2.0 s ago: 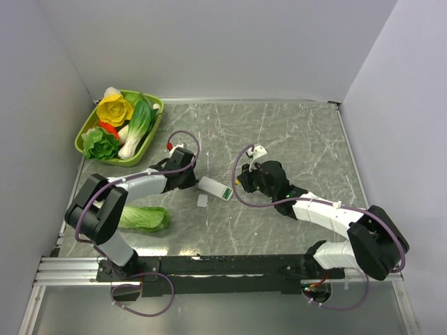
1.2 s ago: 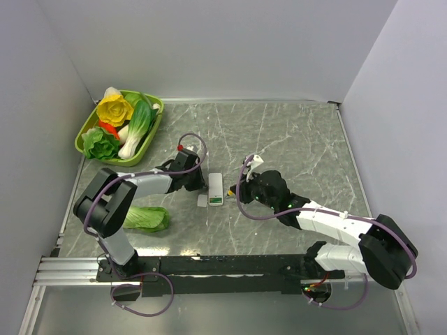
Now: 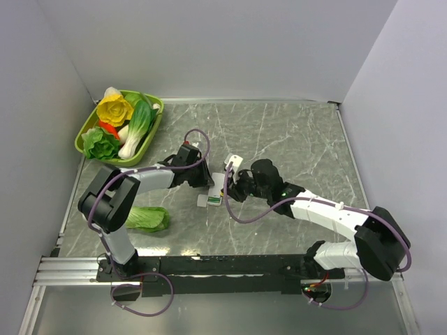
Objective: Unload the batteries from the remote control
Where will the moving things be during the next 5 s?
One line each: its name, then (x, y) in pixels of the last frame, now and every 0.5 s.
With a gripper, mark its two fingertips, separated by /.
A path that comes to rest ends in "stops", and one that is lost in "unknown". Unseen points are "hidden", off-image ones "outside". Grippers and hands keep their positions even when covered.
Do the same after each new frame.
robot's left gripper: (210, 184)/(214, 183) (212, 184)/(214, 183) (210, 187)/(212, 186) (209, 188)/(210, 188) (208, 190)/(211, 189) (209, 190)/(211, 190) (209, 191)/(211, 190) (209, 192)/(211, 191) (210, 192)/(211, 192) (211, 193)/(212, 192) (211, 198)/(214, 197)

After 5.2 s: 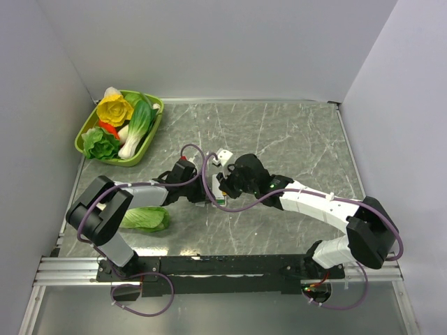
yellow-handled screwdriver: (224, 193) (224, 193) (223, 193) (227, 193) (234, 193) (238, 198) (240, 197) (242, 195) (242, 192) (244, 191) (248, 193)
robot's right gripper: (220, 188)/(222, 185) (219, 188)/(222, 185) (214, 187)/(216, 184) (224, 188)/(227, 186) (231, 192)/(234, 190) (237, 197)/(240, 195) (237, 195)/(240, 193) (242, 192)/(245, 191) (239, 187)/(242, 187) (242, 185)/(245, 184) (246, 189)/(249, 188)

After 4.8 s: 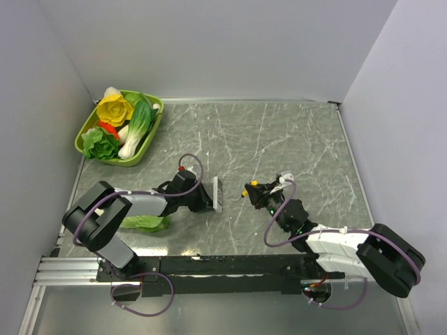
white remote control: (218, 195) (228, 192) (228, 191) stops
yellow-handled screwdriver: (247, 191) (249, 195) (249, 183) (250, 181) (246, 184) (244, 186) (243, 183) (240, 185) (237, 190) stops
robot's left gripper: (214, 206)/(215, 205) (216, 194)/(220, 192) (214, 190)/(222, 188) (213, 191)/(223, 189) (215, 190)/(223, 188) (218, 190)/(226, 189) (222, 191)/(228, 190) stops
robot's right gripper: (246, 184)/(249, 183) (246, 190)/(249, 189) (247, 176)/(251, 174) (248, 174)/(252, 173) (241, 179)/(244, 178) (241, 179)/(245, 178) (241, 176)/(244, 174) (236, 179)/(239, 177) (233, 186)/(235, 183) (230, 188)/(232, 185) (230, 190)/(232, 186)

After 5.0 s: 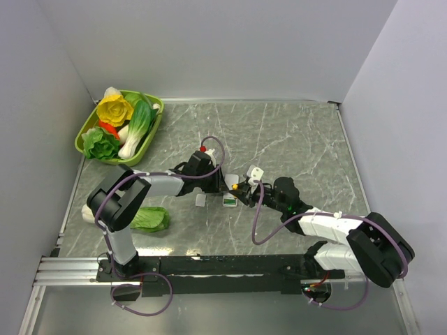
yellow-handled screwdriver: (235, 191) (235, 191) (234, 191) (234, 191) (238, 191) (244, 191) (246, 190) (251, 194) (255, 193) (248, 187) (243, 186)
green battery: (230, 203) (230, 203) (230, 203) (230, 203) (230, 203) (230, 203) (231, 204) (238, 206) stops
robot's left gripper: (224, 190)/(228, 190) (224, 190)/(229, 190) (225, 190)/(229, 190) (225, 190)/(229, 190) (225, 190)/(229, 189) (225, 190)/(229, 190) (224, 193)/(228, 192) (228, 205)/(233, 204) (233, 201)/(238, 200) (221, 187)/(226, 185) (221, 190)/(226, 188)
robot's right gripper: (230, 190)/(232, 186) (230, 189)/(231, 186) (230, 188)/(232, 184) (227, 188)/(229, 185) (230, 185)/(232, 182) (243, 188)/(246, 186) (244, 184)/(247, 182) (249, 190)/(253, 189) (255, 184)/(259, 184) (245, 179)/(249, 178) (241, 179)/(245, 177)

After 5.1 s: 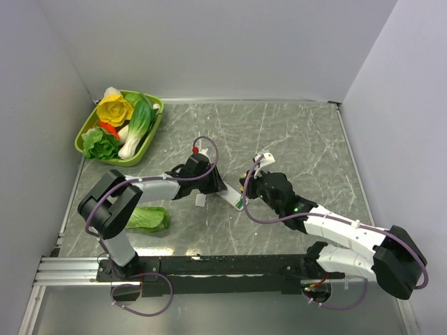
green battery: (240, 204) (241, 204) (241, 205) (240, 206) hidden hidden hidden hidden hidden (237, 218) (249, 228)
robot's right gripper: (241, 179)/(245, 178) (241, 182)/(245, 181) (243, 186)/(247, 184) (240, 190)/(243, 189) (235, 192)/(239, 190) (238, 197)/(242, 197) (237, 190)/(241, 190) (233, 186)/(237, 186) (230, 184)/(234, 183) stops

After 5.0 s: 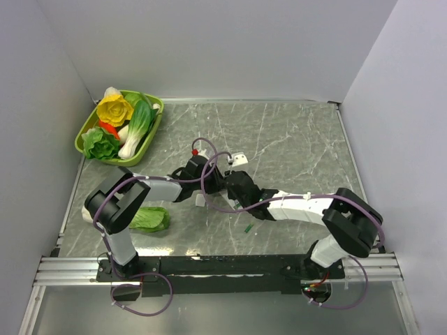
yellow-handled screwdriver: hidden (252, 203) (255, 200) (259, 197) (260, 195) (259, 194) (259, 192) (260, 193) (260, 196) (256, 201) (250, 206)
green battery: (249, 228) (251, 229) (247, 226) (240, 221) (237, 219) (235, 218) (233, 217) (233, 216) (233, 216) (233, 216) (229, 220)
robot's left gripper: (226, 188)/(230, 187) (226, 187)/(230, 185) (222, 188)/(228, 186) (223, 190)/(228, 189) (224, 190)/(229, 189) (223, 198)/(228, 197) (219, 200)/(224, 199) (218, 203)/(225, 202) (219, 205)/(226, 203) (219, 201)/(227, 199) (216, 197)/(223, 195)
robot's right gripper: (228, 184)/(232, 183) (249, 197)/(253, 197) (257, 203)/(261, 203) (258, 197)/(262, 196) (264, 192)/(268, 192) (264, 187)/(268, 187) (258, 190)/(261, 188) (259, 191)/(263, 190) (259, 194)/(263, 193) (255, 198)/(258, 197) (248, 206)/(251, 204)

